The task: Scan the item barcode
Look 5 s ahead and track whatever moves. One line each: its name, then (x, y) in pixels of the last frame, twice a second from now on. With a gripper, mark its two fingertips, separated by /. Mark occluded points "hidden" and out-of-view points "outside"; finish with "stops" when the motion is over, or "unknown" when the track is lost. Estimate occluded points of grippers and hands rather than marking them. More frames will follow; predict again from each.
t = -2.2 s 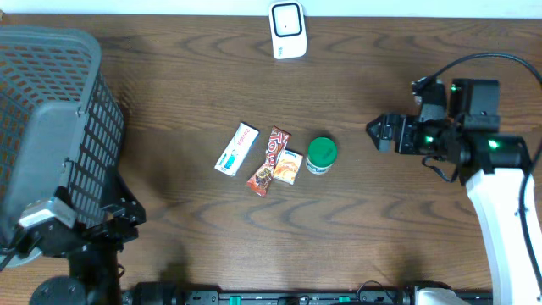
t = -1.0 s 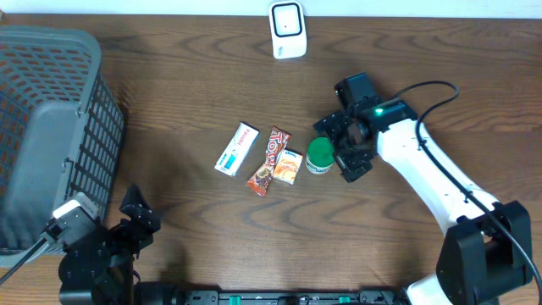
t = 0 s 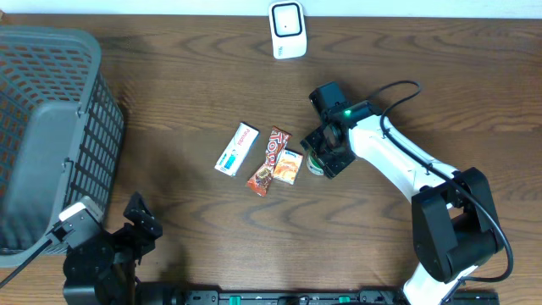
green-lidded jar: (319, 158) (327, 163) (334, 164) (332, 164) (332, 164) (332, 164) (330, 162) (325, 159) (322, 157) stops
robot's right gripper: (309, 152)/(324, 170) (314, 171)/(338, 172) (311, 160)/(351, 153) (314, 159)/(356, 170) (315, 159)/(352, 175) (312, 157)/(348, 174) (310, 158)/(344, 170) (299, 154)/(333, 164) (303, 162)/(335, 173) (309, 158)/(340, 170) (309, 158)/(342, 164)

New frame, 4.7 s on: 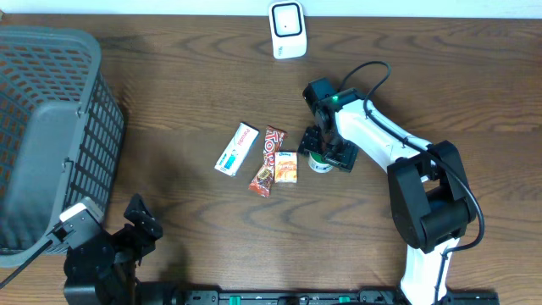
green-lidded jar: (322, 156) (325, 153) (326, 154) (326, 154) (326, 154) (326, 154) (326, 157) (327, 164) (319, 160) (300, 150) (261, 104)
robot's right gripper: (309, 156)/(339, 168) (307, 161)/(342, 167) (304, 164)/(341, 169) (305, 158)/(342, 163) (310, 157)/(345, 160) (310, 159)/(344, 161) (314, 160)/(339, 162) (313, 171)/(338, 173) (300, 163)/(327, 168) (285, 150)/(309, 154) (269, 74)/(294, 73)

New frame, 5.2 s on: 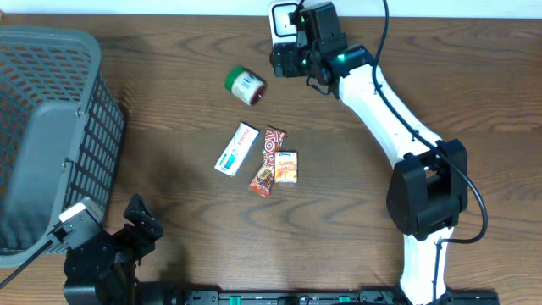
green-lidded jar: (245, 86) (241, 84) (239, 83) (239, 83) (239, 83) (240, 84) (261, 104) (294, 132) (320, 139) (324, 125) hidden
red candy bar: (268, 162) (268, 162) (268, 162) (268, 162) (268, 162) (268, 162) (267, 162) (266, 162) (263, 161) (262, 162) (257, 165)
robot's right gripper: (271, 58)/(301, 55) (263, 74)/(300, 66) (244, 94)/(276, 78) (236, 92)/(266, 72) (227, 85)/(256, 63) (230, 89)/(247, 76) (247, 109)/(266, 97) (278, 142)/(299, 131) (313, 150)/(336, 141) (301, 119)/(324, 112) (291, 127)/(313, 121)

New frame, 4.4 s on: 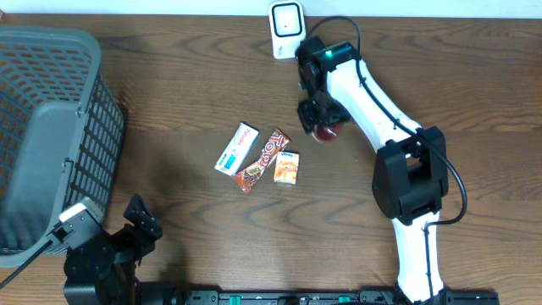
green-lidded jar: (324, 125) hidden hidden (307, 126) (307, 126) (304, 124) (300, 115) (298, 108) (284, 92) (255, 90) (245, 95)
red candy bar: (263, 161) (258, 164) (253, 167) stops
robot's right gripper: (308, 128)/(331, 122) (290, 123)/(312, 118) (290, 150)/(326, 141) (286, 107)/(323, 100) (281, 116)/(315, 109) (285, 110)/(306, 106) (282, 93)/(304, 90) (281, 88)/(303, 85) (269, 68)/(292, 63) (238, 69)/(260, 62) (229, 73)/(251, 67)

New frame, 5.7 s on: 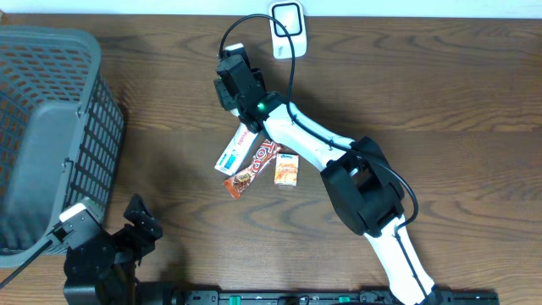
green-lidded jar: (240, 101) (240, 101) (240, 101) (240, 101) (240, 101) (240, 101) (240, 101) (244, 102) (267, 105) (292, 108) (294, 106)
robot's right gripper: (221, 81)/(245, 73) (216, 84)/(251, 73) (217, 61)/(260, 55) (210, 84)/(248, 87) (208, 82)/(247, 87) (216, 81)/(255, 86) (219, 92)/(254, 97) (229, 94)/(251, 96) (263, 99)/(285, 101) (283, 99)/(309, 100) (279, 115)/(317, 117)

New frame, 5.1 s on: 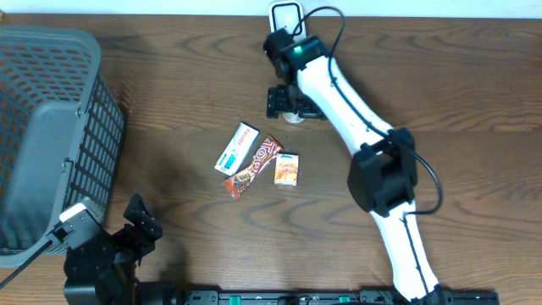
green-lidded jar: (295, 106) (295, 106) (296, 106) (296, 106) (296, 106) (296, 106) (297, 109) (299, 113) (299, 113) (289, 98) (278, 84)
robot's right gripper: (280, 115)/(319, 118) (288, 109)/(331, 112) (287, 92)/(327, 97) (273, 112)/(310, 112) (271, 99)/(307, 98) (273, 106)/(309, 104) (281, 108)/(315, 105) (288, 108)/(311, 106) (290, 120)/(314, 119) (275, 125)/(300, 128) (261, 94)/(284, 96)

